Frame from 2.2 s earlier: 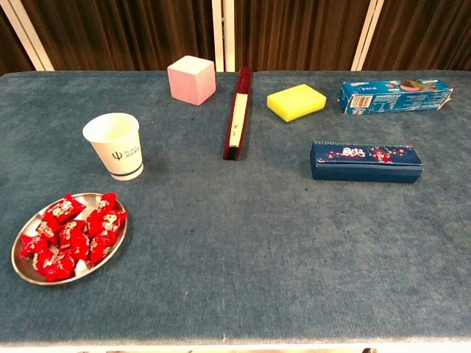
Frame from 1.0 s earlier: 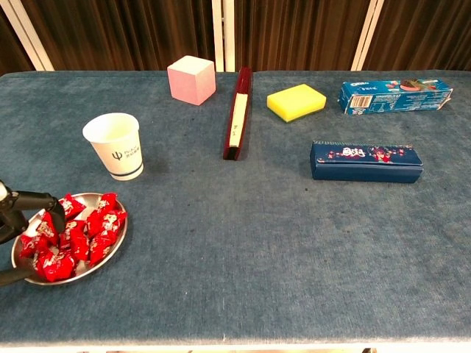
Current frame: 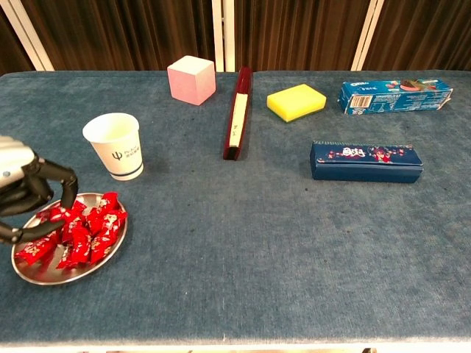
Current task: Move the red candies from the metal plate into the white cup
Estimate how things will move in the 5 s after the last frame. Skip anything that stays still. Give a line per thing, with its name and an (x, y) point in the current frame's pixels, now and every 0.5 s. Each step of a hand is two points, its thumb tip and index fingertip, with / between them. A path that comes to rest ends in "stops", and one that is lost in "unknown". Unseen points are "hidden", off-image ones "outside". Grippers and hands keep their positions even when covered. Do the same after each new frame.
red wrapped candy: (66, 214) (135, 116) hidden hidden hidden hidden hidden hidden hidden hidden hidden
red wrapped candy: (81, 245) (81, 245) (81, 245) (81, 245) (81, 245) (81, 247) (83, 249) (97, 167) (108, 109) hidden hidden
robot hand: (65, 222)/(66, 206) (141, 118)/(139, 108) (118, 119)/(129, 101) (70, 149)/(91, 107) (66, 241)/(96, 205) (70, 253)/(92, 228) (75, 255)/(87, 239) (92, 170)/(96, 157) (104, 113)/(105, 101) (83, 128)/(92, 104) (57, 172)/(78, 134)

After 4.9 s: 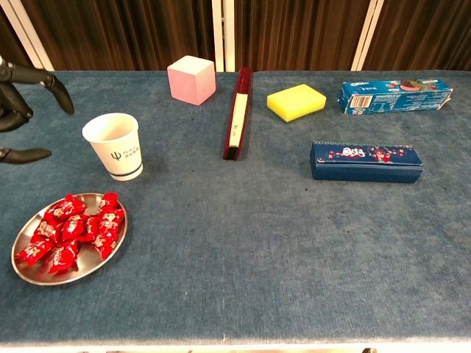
red wrapped candy: (105, 243) (105, 243) (105, 243) (99, 243) (93, 229) (110, 125) (113, 118) hidden hidden hidden hidden
robot hand: (52, 153)/(71, 113) (77, 250)/(103, 218) (89, 256)/(110, 227) (91, 252)/(104, 233) (85, 237)/(97, 221) (105, 131)/(112, 116) (109, 120)/(116, 107) (44, 138)/(63, 103) (57, 204)/(77, 174) (96, 228)/(115, 199) (106, 238)/(119, 213)

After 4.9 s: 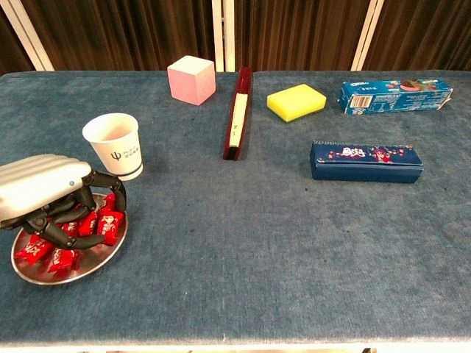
red wrapped candy: (109, 227) (105, 227) (105, 204) (124, 124) hidden hidden hidden hidden hidden hidden hidden
red wrapped candy: (87, 221) (85, 221) (85, 221) (85, 221) (85, 221) (85, 221) (85, 221) (85, 222) (85, 224) (89, 218) (99, 157)
red wrapped candy: (70, 227) (69, 227) (69, 227) (69, 227) (69, 227) (69, 227) (69, 227) (69, 226) (68, 224) (70, 216) (81, 158)
robot hand: (105, 238)/(121, 212) (107, 235)/(114, 220) (105, 212)/(112, 199) (125, 128)/(130, 118) (117, 118)/(126, 94) (83, 140)/(100, 107) (69, 201)/(95, 170) (74, 228)/(98, 203) (76, 235)/(94, 217) (83, 224)/(97, 212) (93, 164)/(105, 150)

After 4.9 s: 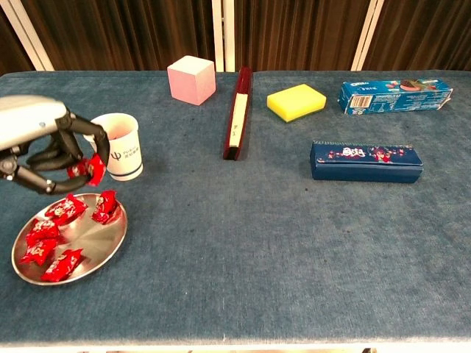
round metal plate: (70, 238) (70, 238) (70, 238) (70, 238) (70, 238) (70, 238) (70, 238) (67, 240) (62, 248) (65, 255) (66, 257)
red wrapped candy: (96, 170) (112, 103) (110, 107) (114, 125) (116, 132) stops
red wrapped candy: (78, 170) (94, 110) (93, 115) (96, 127) (96, 131) stops
red wrapped candy: (105, 207) (105, 207) (105, 207) (105, 207) (105, 207) (105, 207) (105, 208) (103, 211) (97, 212) (89, 197) (96, 149)
red wrapped candy: (66, 210) (66, 210) (66, 210) (66, 210) (66, 210) (66, 210) (66, 210) (64, 212) (57, 218) (54, 228) (53, 231)
red wrapped candy: (43, 231) (43, 231) (43, 231) (43, 231) (43, 231) (43, 231) (43, 231) (40, 234) (34, 241) (36, 252) (37, 254)
red wrapped candy: (38, 251) (38, 251) (38, 251) (38, 251) (38, 251) (38, 251) (38, 251) (36, 253) (32, 261) (40, 272) (42, 274)
red wrapped candy: (63, 265) (63, 265) (63, 265) (63, 265) (63, 265) (63, 265) (63, 265) (60, 267) (61, 272) (74, 275) (77, 276)
robot hand: (90, 177)/(102, 164) (107, 110)/(116, 95) (107, 113)/(113, 99) (102, 120)/(110, 97) (70, 124)/(80, 92) (87, 201)/(99, 176) (96, 217)/(115, 190) (96, 220)/(111, 195) (95, 221)/(103, 203) (94, 207)/(97, 193) (103, 160)/(106, 147)

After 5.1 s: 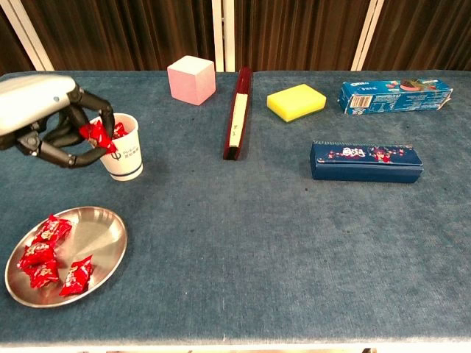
red wrapped candy: (98, 138) (117, 100) (119, 131) stops
red wrapped candy: (53, 231) (53, 231) (53, 231) (53, 231) (53, 231) (55, 231) (61, 234) (64, 233) (68, 158) (92, 111) (112, 116)
red wrapped candy: (37, 254) (37, 254) (37, 254) (37, 254) (37, 255) (37, 257) (41, 262) (43, 267) stops
red wrapped candy: (42, 274) (42, 274) (42, 274) (42, 274) (42, 274) (43, 277) (48, 279) (50, 284) stops
robot hand: (106, 149)/(108, 136) (122, 109)/(125, 94) (95, 127)/(110, 96) (37, 148)/(57, 107) (28, 227)/(51, 193) (45, 242)/(67, 212) (50, 243)/(65, 221) (57, 243)/(65, 223) (63, 169)/(66, 148) (87, 122)/(90, 102) (98, 118)/(107, 98)

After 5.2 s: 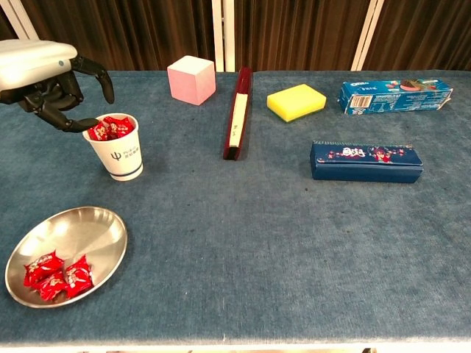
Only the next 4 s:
red wrapped candy: (43, 268) (43, 268) (43, 268) (41, 268) (32, 267) (31, 265) (61, 180) (102, 119) (119, 118)
robot hand: (99, 122)/(111, 103) (28, 135)/(45, 108) (27, 246)/(56, 210) (37, 275)/(63, 249) (38, 280)/(58, 258) (45, 270)/(52, 264) (72, 183)/(77, 182) (111, 122)/(114, 123) (120, 114)/(123, 111)

